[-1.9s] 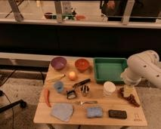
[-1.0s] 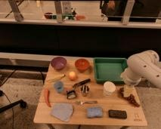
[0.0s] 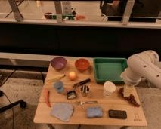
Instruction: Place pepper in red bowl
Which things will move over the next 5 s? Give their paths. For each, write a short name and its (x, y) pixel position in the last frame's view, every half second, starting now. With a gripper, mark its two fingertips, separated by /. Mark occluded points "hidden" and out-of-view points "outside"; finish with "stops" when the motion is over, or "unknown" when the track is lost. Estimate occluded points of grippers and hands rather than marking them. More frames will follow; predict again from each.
robot's right gripper: (126, 94)/(121, 76) (126, 94)/(121, 76) (123, 95)/(116, 76) (124, 94)/(113, 76) (119, 92)/(107, 76) (110, 92)/(96, 77) (108, 91)/(92, 78) (107, 91)/(92, 78) (93, 88)/(78, 76) (80, 88)/(63, 79) (79, 89)/(62, 80)

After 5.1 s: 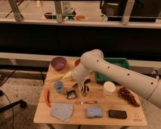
robot's right gripper: (79, 89)/(62, 80) (75, 89)/(58, 81) (63, 91)/(44, 84) (61, 94)/(42, 88) (58, 95)/(39, 90) (58, 95)/(38, 91) (49, 95)/(30, 90) (46, 95)/(27, 93) (45, 98)/(26, 98) (48, 98)/(29, 100) (51, 97)/(32, 100)

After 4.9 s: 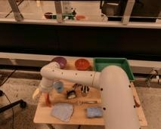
red chili pepper: (47, 98) (47, 98) (47, 98) (47, 98) (45, 99) (45, 98) (46, 95) (49, 88) (53, 81) (56, 76) (57, 76)
robot's right gripper: (50, 98)/(32, 100) (51, 97)/(32, 101) (51, 97)/(33, 101) (49, 98)/(38, 100) (45, 99)/(41, 101) (45, 99)/(40, 101) (46, 94)/(41, 94) (49, 87)/(45, 85) (53, 81)/(49, 79) (57, 75)/(54, 72) (57, 75)/(54, 72)

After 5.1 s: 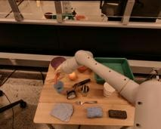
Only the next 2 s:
red chili pepper: (57, 76) (57, 71) (66, 67) (73, 66) (75, 60)
robot's right gripper: (57, 75)/(54, 73) (58, 70)/(55, 67) (68, 66)/(65, 63) (74, 65)/(71, 62) (76, 60)/(73, 57)

